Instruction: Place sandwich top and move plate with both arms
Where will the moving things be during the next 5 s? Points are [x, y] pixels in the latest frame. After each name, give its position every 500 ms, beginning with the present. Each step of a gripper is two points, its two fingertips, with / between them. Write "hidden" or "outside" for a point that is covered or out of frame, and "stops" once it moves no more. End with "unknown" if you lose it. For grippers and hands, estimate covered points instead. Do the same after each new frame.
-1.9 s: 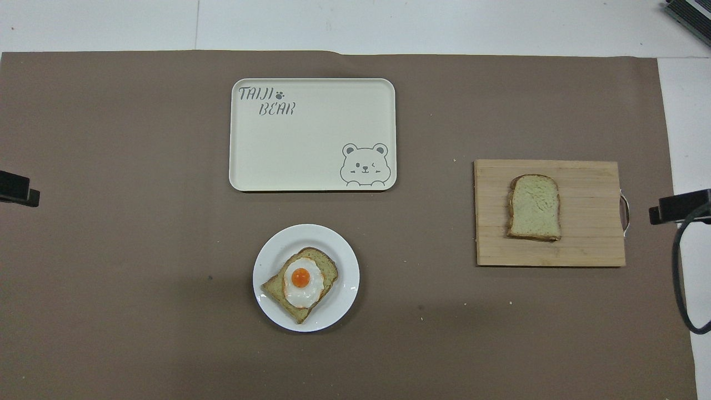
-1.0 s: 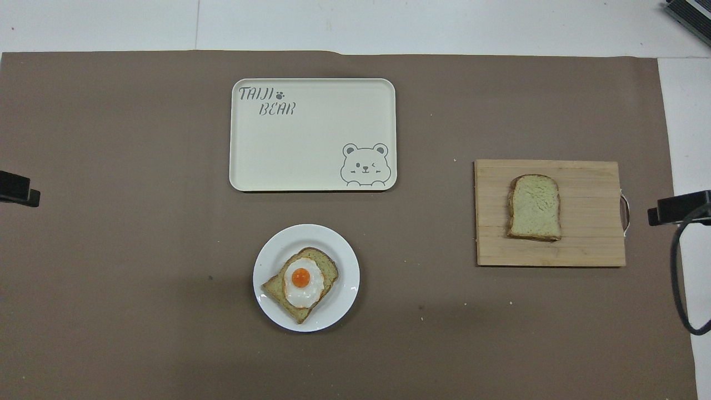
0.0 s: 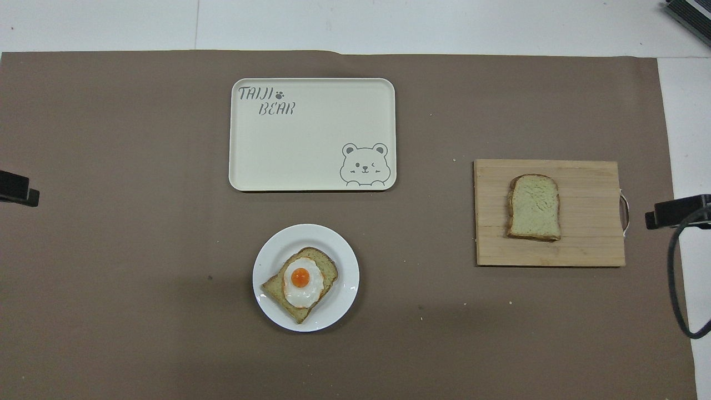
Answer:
robot's right gripper: outside/[653, 221] [710, 213]/[645, 212] [699, 211]/[636, 209] [678, 208]/[619, 207] [634, 189]/[583, 187] [607, 179]/[562, 177] [591, 198]/[551, 194] [582, 209]/[543, 206] [566, 210]/[549, 209] [558, 209]/[551, 208] [556, 209]/[555, 209]

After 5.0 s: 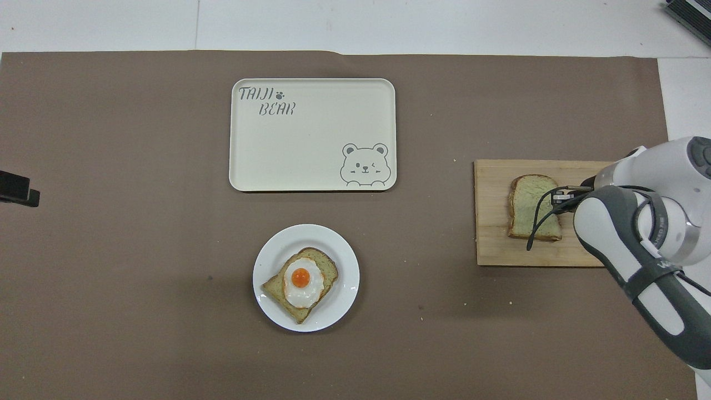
plain bread slice: [534, 208] [549, 201] [543, 203] [501, 212] [441, 223] [368, 239] [318, 259] [297, 275] [292, 279] [305, 274] [307, 273]
robot's right gripper: [556, 209]/[555, 209] [569, 196]/[569, 196] [572, 198]/[572, 198] [529, 205]/[528, 205] [464, 216]/[463, 216] [390, 235]/[389, 235] [334, 256]/[334, 256] [310, 273]/[310, 273] [306, 277]/[305, 277] [331, 265]/[320, 264] [387, 230]/[348, 228]

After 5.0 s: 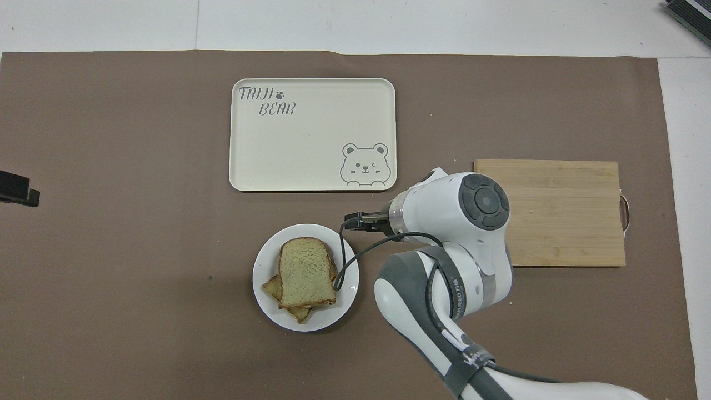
robot's left gripper: [30, 197]/outside [32, 197]/outside [47, 200]/outside [136, 204]/[87, 204] [190, 226]/[152, 217] [245, 250]/[212, 238] [268, 274]/[239, 263] [268, 270]/[253, 266] [275, 272]/[263, 269] [278, 272]/[274, 271] [275, 270]/[271, 269]
robot's right gripper: [390, 227]/[351, 226] [473, 196]/[429, 197] [524, 194]/[476, 191] [598, 191]/[546, 183] [670, 187]/[609, 181] outside/[644, 193] [710, 200]/[642, 195] outside/[648, 201] [710, 211]/[643, 211] stops

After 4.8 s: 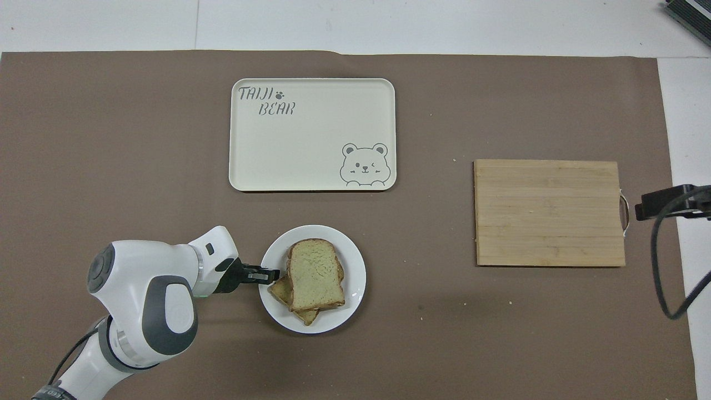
plain bread slice: [314, 276] [306, 252] [299, 229] [298, 196] [300, 155] [312, 129] [325, 127] [332, 128] stops
round white plate: [312, 279] [301, 257] [291, 234] [291, 202] [294, 162] [306, 136] [322, 133] [330, 134] stops
toast with fried egg: [307, 286] [296, 264] [286, 242] [287, 210] [290, 169] [303, 144] [319, 141] [327, 141] stops
robot's left gripper: [277, 272]/[273, 271] [270, 257]/[267, 256] [253, 227]/[251, 227] [252, 196]/[250, 196] [254, 158]/[252, 159] [269, 134]/[267, 135] [286, 134]/[279, 136] [236, 114]/[208, 121] [188, 143]/[147, 140] [128, 136]/[75, 137] [86, 168]/[24, 169]

